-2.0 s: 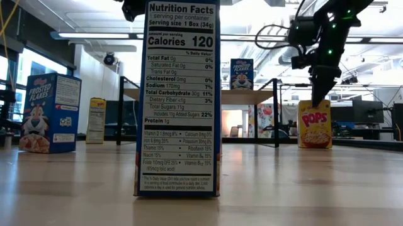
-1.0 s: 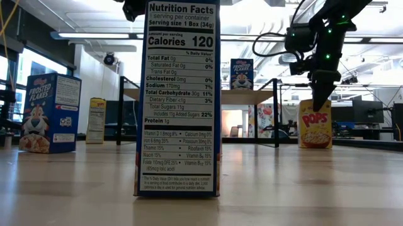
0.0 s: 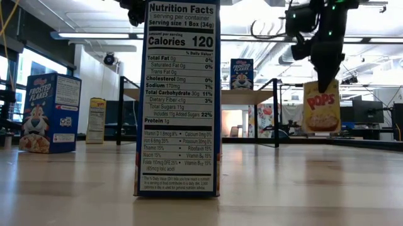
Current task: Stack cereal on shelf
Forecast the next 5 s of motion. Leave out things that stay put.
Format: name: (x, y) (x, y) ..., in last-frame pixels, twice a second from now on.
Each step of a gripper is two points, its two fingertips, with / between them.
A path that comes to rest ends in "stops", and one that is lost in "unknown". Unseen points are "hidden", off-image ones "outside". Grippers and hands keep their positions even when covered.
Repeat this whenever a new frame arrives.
yellow Pops cereal box: (322, 107) (327, 85) (298, 51) (280, 52) (263, 54) (250, 61) (245, 63) (244, 63) (243, 62) (242, 60) (241, 57)
robot's left gripper: (175, 15)/outside (175, 16)/(178, 2) (184, 12)/outside (204, 20)/(209, 1) (227, 33)/(233, 14) (234, 50)/(240, 32) (232, 56)/(238, 39) (235, 50)/(240, 32) (235, 49)/(239, 33) (236, 45)/(238, 32) (238, 40)/(239, 28)
robot's right gripper: (320, 92)/(321, 94) (325, 68)/(325, 73) (302, 33)/(300, 43) (284, 20)/(282, 31) (272, 37)/(269, 46) (261, 48)/(258, 56) (255, 43)/(252, 52) (251, 40)/(249, 49) stops

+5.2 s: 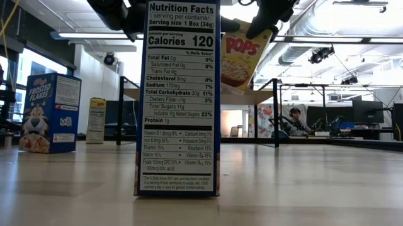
yellow Pops cereal box: (241, 56) (241, 56) (241, 56) (226, 51) (207, 43) (196, 39) hidden hidden hidden hidden hidden
robot's left gripper: (238, 39)/(239, 28) (238, 39)/(239, 28) (238, 39)/(239, 28) (235, 43)/(237, 33) (221, 29)/(221, 20) (189, 12)/(189, 3) (190, 28)/(191, 22) (192, 36)/(193, 30) (190, 33)/(191, 27) stops
robot's right gripper: (249, 39)/(247, 48) (250, 38)/(247, 48) (251, 38)/(247, 48) (254, 28)/(250, 43) outside/(264, 11) outside outside/(295, 6) (319, 19)/(308, 34) (330, 44)/(318, 60) (332, 52)/(320, 67) (341, 50)/(324, 69)

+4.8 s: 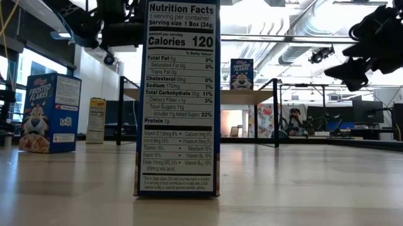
robot's left gripper: (190, 32)/(191, 26) (189, 33)/(190, 27) (190, 44)/(191, 40) (197, 46)/(198, 41) (193, 51)/(194, 47) (193, 50)/(194, 46) (196, 54)/(197, 50) (196, 58)/(198, 53) (195, 61)/(198, 55) (193, 56)/(196, 48) (179, 49)/(183, 43)

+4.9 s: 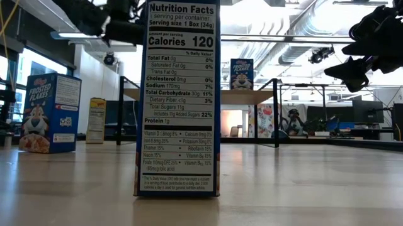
robot's left gripper: (183, 46)/(187, 39) (181, 59)/(186, 53) (186, 61)/(191, 55) (174, 53)/(179, 47) (159, 37)/(161, 27) (136, 33)/(131, 19) (104, 47)/(88, 33) (81, 55)/(59, 40) (70, 61)/(45, 47) (70, 76)/(46, 66) (72, 91)/(49, 86)
robot's right gripper: (341, 54)/(325, 73) (341, 54)/(325, 73) (341, 54)/(325, 73) (341, 54)/(325, 73) (341, 54)/(325, 73) (358, 47)/(334, 69) (358, 47)/(334, 69) (357, 48)/(334, 70) (342, 54)/(325, 72) (335, 56)/(321, 73) (336, 55)/(321, 73)

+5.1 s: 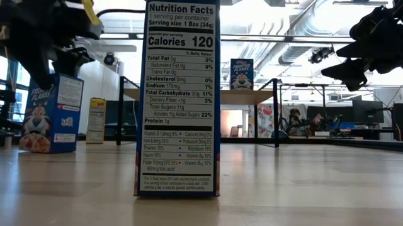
blue Frosted Flakes box: (52, 113) (51, 114) (57, 110) (72, 99) (107, 63) (129, 56) (143, 52) (157, 47) (173, 40) hidden (198, 37)
robot's left gripper: (72, 94)/(49, 90) (67, 102)/(48, 100) (70, 101)/(54, 97) (80, 95)/(66, 91) (116, 55)/(107, 49) (133, 45)/(128, 40) (136, 47)/(131, 43) (151, 38)/(147, 33) (165, 24)/(164, 18) (186, 30)/(186, 25) (198, 34)/(199, 29)
robot's right gripper: (336, 55)/(321, 73) (334, 56)/(321, 73) (333, 54)/(320, 71) (333, 54)/(320, 71) (333, 54)/(319, 73) (335, 5)/(316, 28) outside outside outside outside/(274, 3) (244, 5)/(246, 15)

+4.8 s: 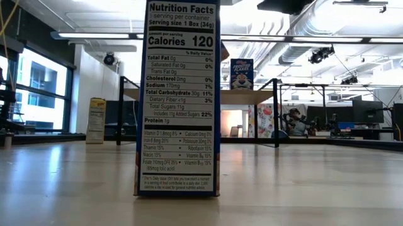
blue Frosted Flakes box: (196, 38) (202, 36) (207, 35) (208, 35) (208, 35) (208, 35) (208, 35) (211, 32) (230, 21) (247, 19) (254, 29)
robot's left gripper: (195, 33)/(196, 29) (201, 32)/(201, 26) (203, 30)/(203, 24) (203, 29)/(204, 24) (203, 29)/(204, 24) (203, 29)/(204, 24) (204, 29)/(204, 24) (203, 23)/(204, 17) outside outside (170, 5)/outside
robot's right gripper: outside/(257, 8) (227, 11)/(228, 21) (207, 18)/(210, 27) (207, 24)/(209, 30) (211, 27)/(213, 32) (212, 26)/(213, 31) (212, 26)/(213, 31) (215, 23)/(216, 28) (234, 10)/(234, 15) (255, 11)/(255, 15) (260, 30)/(259, 34)

